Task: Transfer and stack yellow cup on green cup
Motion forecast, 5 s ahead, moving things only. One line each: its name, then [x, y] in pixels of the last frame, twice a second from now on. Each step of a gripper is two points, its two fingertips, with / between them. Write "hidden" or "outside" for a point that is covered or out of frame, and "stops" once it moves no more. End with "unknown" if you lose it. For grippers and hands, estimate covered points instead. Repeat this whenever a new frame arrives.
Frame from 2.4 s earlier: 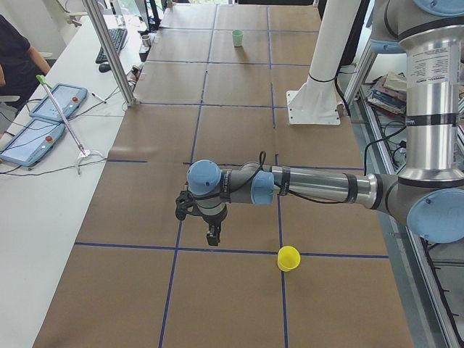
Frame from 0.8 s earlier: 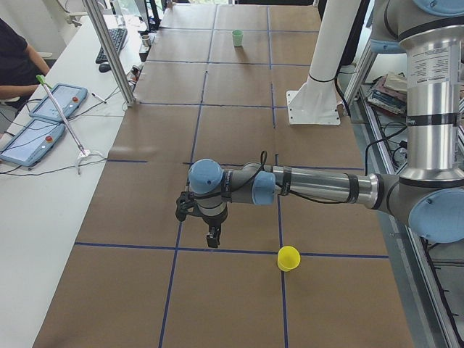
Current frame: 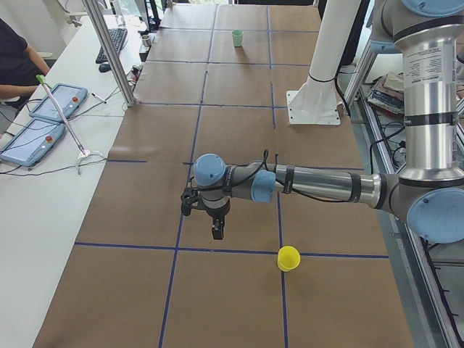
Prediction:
yellow cup: [289, 259] [289, 259] [289, 259] [289, 259] [289, 259] [289, 259] [289, 259] [286, 259] [279, 259] [272, 259] [248, 234]
robot's left gripper: [221, 236]/[223, 212] [227, 227]/[220, 208] [232, 232]/[218, 217] [248, 242]/[228, 236] [271, 244]/[248, 247] [286, 245]/[263, 252] [294, 253]/[272, 261] [301, 261]/[280, 270] [303, 269]/[287, 276] [292, 272]/[274, 275] [246, 255]/[230, 252]
robot's right gripper: [236, 8]/[236, 3] [236, 9]/[236, 4] [237, 11]/[236, 6] [236, 13]/[235, 8] [236, 14]/[234, 9] [237, 15]/[235, 10] [238, 16]/[236, 12] stops

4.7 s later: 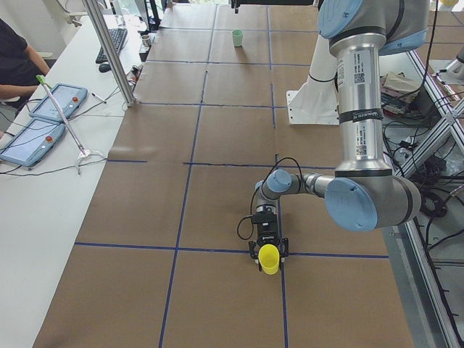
yellow cup: [269, 259] [234, 217] [199, 175] [180, 136] [195, 101] [213, 93] [231, 87] [237, 83] [240, 82] [243, 81] [245, 81]
robot's left gripper: [278, 270]/[260, 271] [221, 239]/[206, 234] [182, 193]/[176, 185] [175, 145]/[177, 135] [191, 110]/[198, 103] [214, 96]/[225, 92] [226, 92]/[237, 89] [231, 88]/[241, 85] [235, 88]/[244, 84] stops
robot's right gripper: [237, 18]/[234, 13] [237, 19]/[233, 15] [235, 19]/[231, 15] [225, 21]/[222, 17] [215, 33]/[213, 29] [214, 45]/[213, 42] [219, 52]/[218, 50] [231, 60]/[229, 58] [238, 68]/[236, 65] [242, 73]/[240, 70] [243, 75]/[240, 72]

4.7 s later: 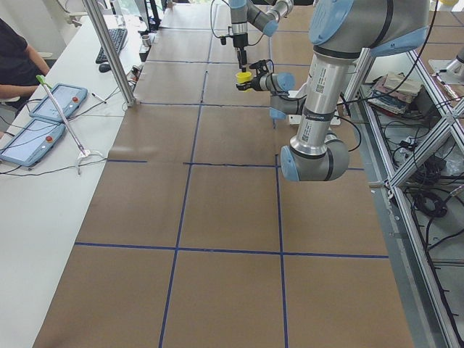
yellow cup: [244, 81] [245, 81] [245, 80] [245, 79] [244, 79] [242, 79] [235, 65] [228, 50] [225, 35] [231, 21] [234, 21]
robot's left gripper: [237, 86]/[246, 83] [238, 86]/[247, 82] [238, 84]/[247, 81] [238, 84]/[248, 80] [237, 82]/[250, 77] [237, 81]/[249, 76] [237, 80]/[249, 75] [237, 80]/[249, 75] [237, 79]/[249, 73] [231, 83]/[242, 75] [222, 93]/[232, 84]
robot's right gripper: [243, 74]/[241, 71] [242, 76]/[240, 73] [242, 80]/[239, 78] [241, 81]/[240, 80] [240, 81]/[240, 80] [239, 80]/[239, 80] [234, 79]/[234, 78] [224, 62]/[224, 62] [226, 33]/[226, 33] [232, 22]/[232, 21] [235, 21]/[235, 21]

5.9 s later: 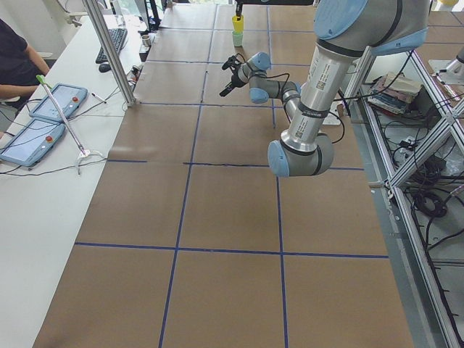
yellow cup: [238, 24] [238, 24] [237, 29] [237, 33] stops
robot's left gripper: [221, 95]/[230, 86] [221, 96]/[230, 86] [221, 96]/[230, 86] [217, 101]/[226, 91] [208, 120]/[216, 109] [202, 144]/[212, 132] [205, 178]/[212, 159] [218, 220]/[225, 197] [226, 239]/[233, 214] stops
robot's right gripper: [239, 26]/[239, 26] [239, 26]/[239, 26] [238, 27]/[239, 25] [238, 27]/[240, 21] [234, 22]/[237, 17] [231, 17]/[234, 12] [231, 16]/[233, 11] [232, 16]/[233, 10] [238, 11]/[238, 6] [244, 8]/[243, 3] [245, 9]/[244, 3]

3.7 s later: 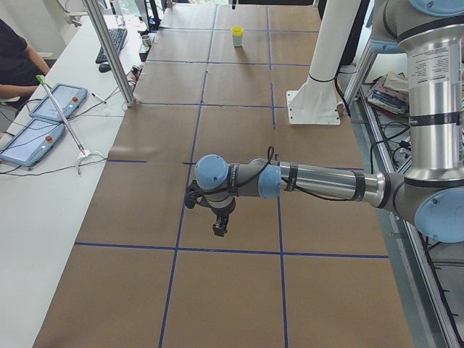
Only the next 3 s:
robot's left gripper: [224, 230]/[231, 206] [227, 242]/[233, 217] [227, 242]/[231, 216] [227, 241]/[231, 216] [231, 256]/[234, 230] stops
robot's right gripper: [234, 14]/[234, 8] [241, 10]/[240, 4] [244, 8]/[244, 3] stops

